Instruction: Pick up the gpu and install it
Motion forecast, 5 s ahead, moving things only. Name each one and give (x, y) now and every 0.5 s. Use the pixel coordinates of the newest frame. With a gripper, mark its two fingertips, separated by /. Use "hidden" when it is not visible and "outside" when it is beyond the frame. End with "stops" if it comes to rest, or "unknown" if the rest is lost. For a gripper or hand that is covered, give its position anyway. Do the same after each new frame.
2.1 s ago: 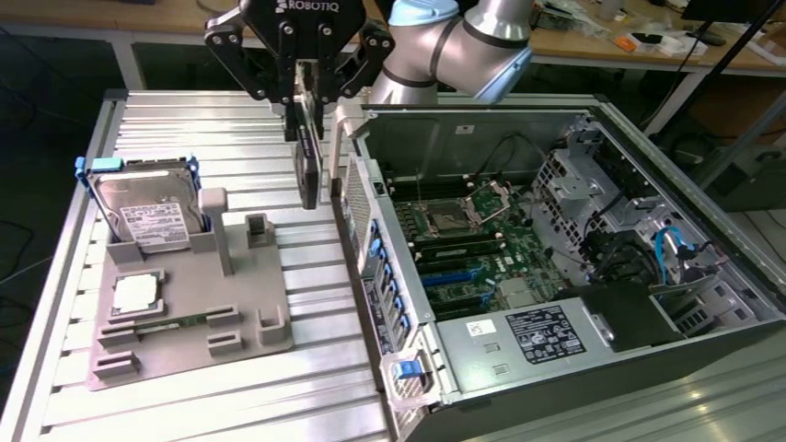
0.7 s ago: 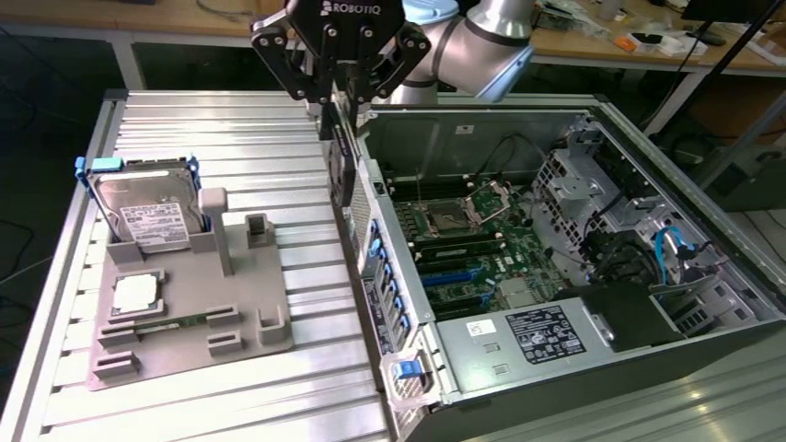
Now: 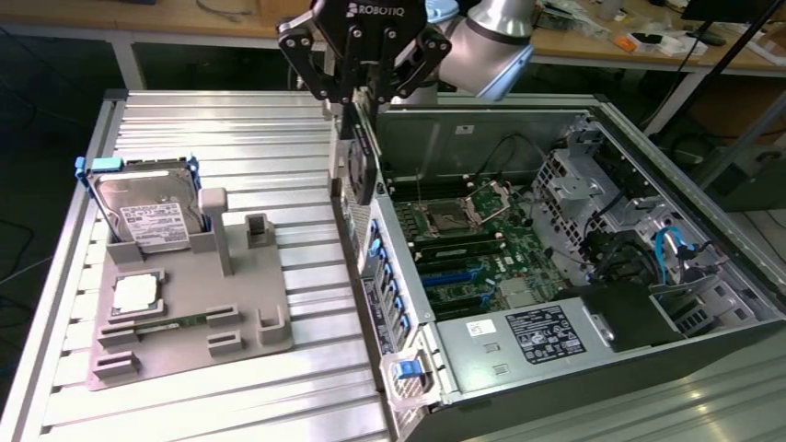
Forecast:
graphics card: (362, 145) (381, 144) (398, 143) (409, 143) (421, 142) (433, 141) (448, 141) (467, 140) (485, 139) (503, 138) (522, 137)
gripper: (363, 132)/(345, 133) (379, 132)/(362, 132) (397, 131)/(380, 132) (411, 131)/(395, 131) (420, 130)/(404, 131) (433, 130)/(417, 131) (448, 130)/(432, 131) (467, 130)/(452, 131) (487, 130)/(472, 130) (506, 129)/(492, 130) (526, 129)/(512, 130)

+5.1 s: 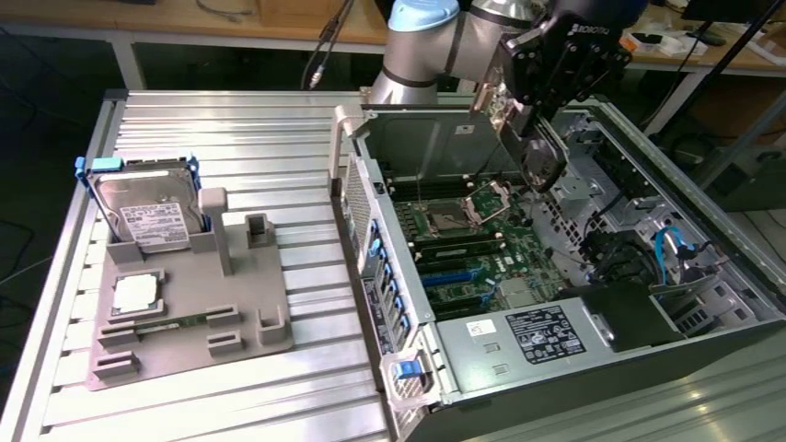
gripper: (530, 129)/(516, 130) (544, 129)/(531, 130) (544, 129)/(532, 131) (548, 130)/(536, 131) stops

